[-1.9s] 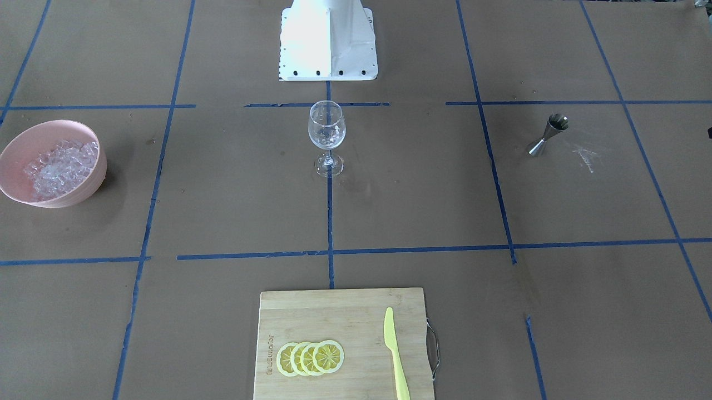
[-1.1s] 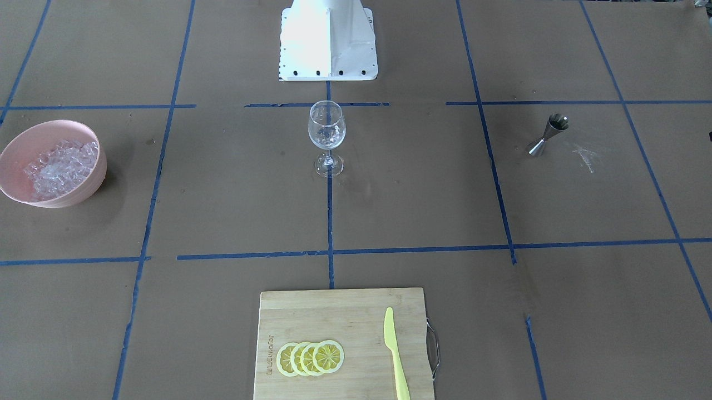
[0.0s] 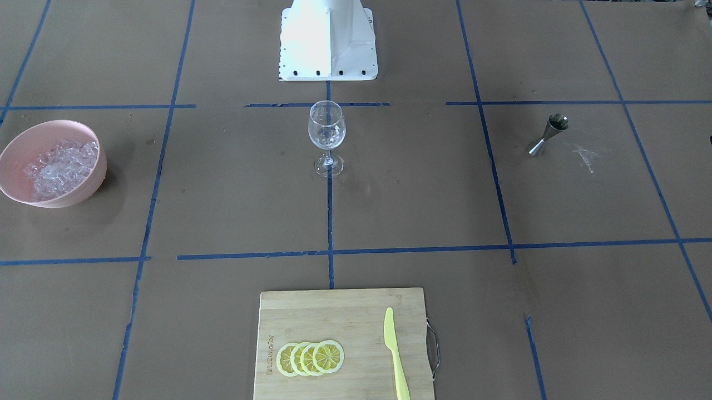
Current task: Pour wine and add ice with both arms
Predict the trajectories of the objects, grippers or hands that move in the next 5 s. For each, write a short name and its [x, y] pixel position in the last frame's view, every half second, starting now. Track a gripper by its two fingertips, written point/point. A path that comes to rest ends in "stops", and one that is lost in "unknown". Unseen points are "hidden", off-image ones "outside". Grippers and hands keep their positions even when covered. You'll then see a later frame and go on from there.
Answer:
robot's left gripper: outside outside/[704, 151] [696, 167]/[651, 151] [663, 153]/[621, 143] [630, 147]/[593, 139] [601, 138]/[566, 130] [574, 130]/[541, 121] [562, 128]/[528, 119] [560, 133]/[525, 126] [564, 136]/[527, 132] [560, 142]/[526, 139]

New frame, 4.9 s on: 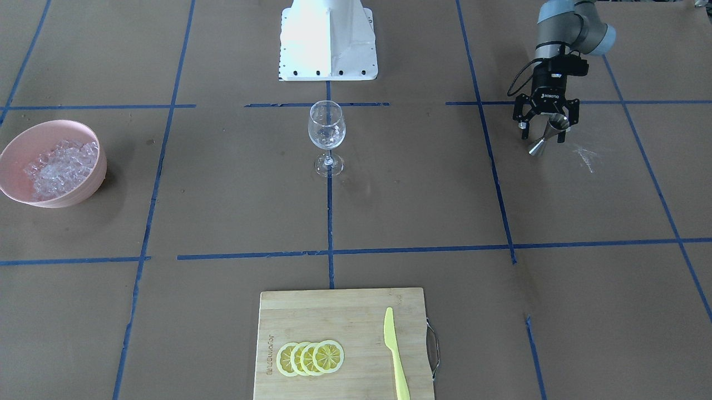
steel jigger: [548, 134] [548, 134] [548, 134] [548, 134] [545, 132] [537, 126] [530, 119] [505, 114] [455, 109] [405, 105] [379, 106]
robot's left gripper: [560, 142]/[525, 139] [560, 144]/[531, 142] [554, 147]/[539, 145] [552, 147]/[538, 146] [550, 147]/[541, 147] [554, 145]/[545, 144] [540, 137]/[531, 135] [502, 126]/[493, 123] [449, 117]/[440, 114] [398, 115]/[389, 112] [378, 123]/[370, 121]

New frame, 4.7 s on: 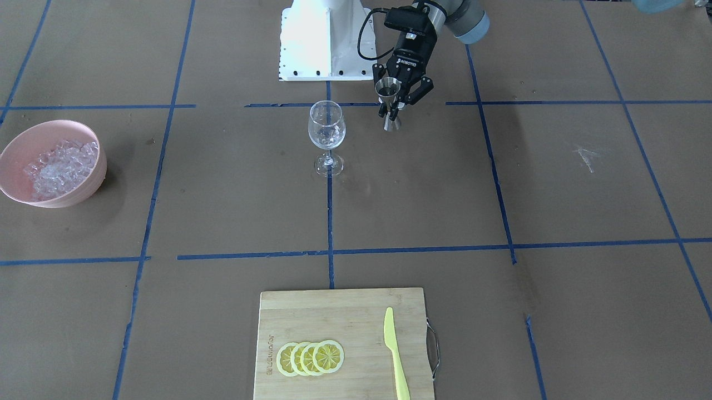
steel jigger: [388, 103] [374, 107] [360, 111] [359, 113] [359, 115] [360, 116] [361, 115] [361, 114] stops
robot's left gripper: [391, 119]/[382, 116] [374, 125]/[366, 122] [364, 126]/[357, 124] [361, 127]/[355, 126] [361, 128]/[356, 128] [362, 128]/[359, 128] [366, 129]/[364, 128] [365, 126]/[365, 126] stops

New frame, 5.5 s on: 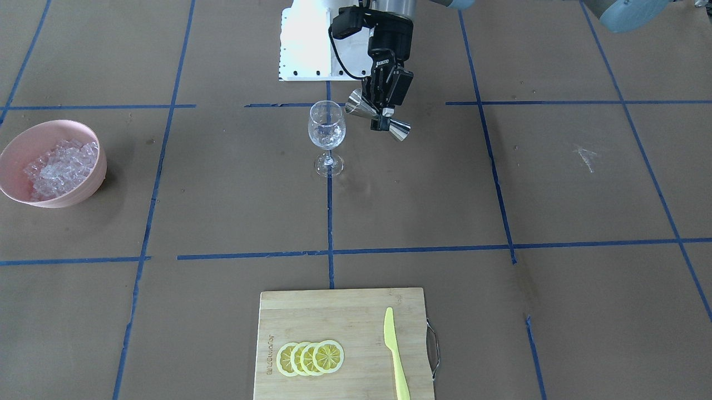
steel jigger: [377, 114] [436, 124] [490, 133] [503, 137] [516, 141] [528, 144] stops
robot's left gripper: [383, 131]/[378, 131] [427, 142]/[417, 141] [497, 150]/[487, 148] [533, 160]/[523, 158] [533, 161]/[524, 160] [528, 158]/[519, 157] [526, 156]/[517, 155] stops

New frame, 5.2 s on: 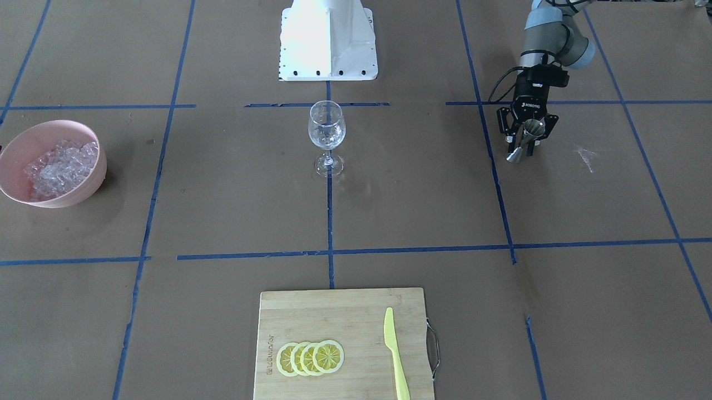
robot's left gripper: [528, 156]/[511, 153] [536, 149]/[500, 142] [553, 134]/[517, 125] [600, 134]/[560, 125] [644, 146]/[600, 137] [671, 174]/[624, 162] [657, 170]/[615, 154] [643, 159]/[605, 143] stops
robot's right gripper: outside outside outside outside outside [3, 161]/outside [30, 166]/outside [62, 165]/[19, 173] [72, 166]/[34, 169] [70, 172]/[36, 172] [60, 175]/[47, 174]

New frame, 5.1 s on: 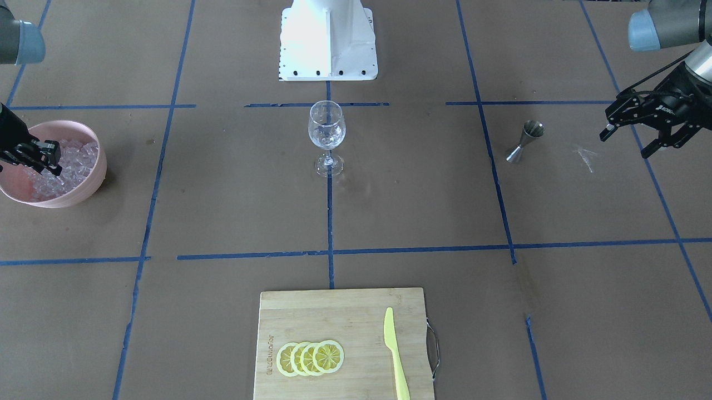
clear ice cube: [52, 174] [87, 159] [122, 144] [206, 123] [302, 100] [318, 107] [322, 119] [326, 130] stops
robot's left gripper: [641, 155]/[603, 139] [642, 154]/[604, 137] [644, 153]/[606, 136] [647, 151]/[608, 136] [647, 150]/[608, 136] [647, 150]/[609, 136] [647, 150]/[608, 135] [647, 150]/[609, 136] [652, 153]/[613, 138] [679, 161]/[636, 146] outside/[689, 145]
robot's right gripper: [59, 175]/[48, 174] [68, 161]/[57, 162] [120, 146]/[110, 146] [234, 114]/[225, 115] [319, 95]/[309, 96] [334, 92]/[323, 93] [336, 97]/[325, 98] [335, 101]/[303, 103] [238, 134]/[200, 131] [83, 153]/[40, 155] outside

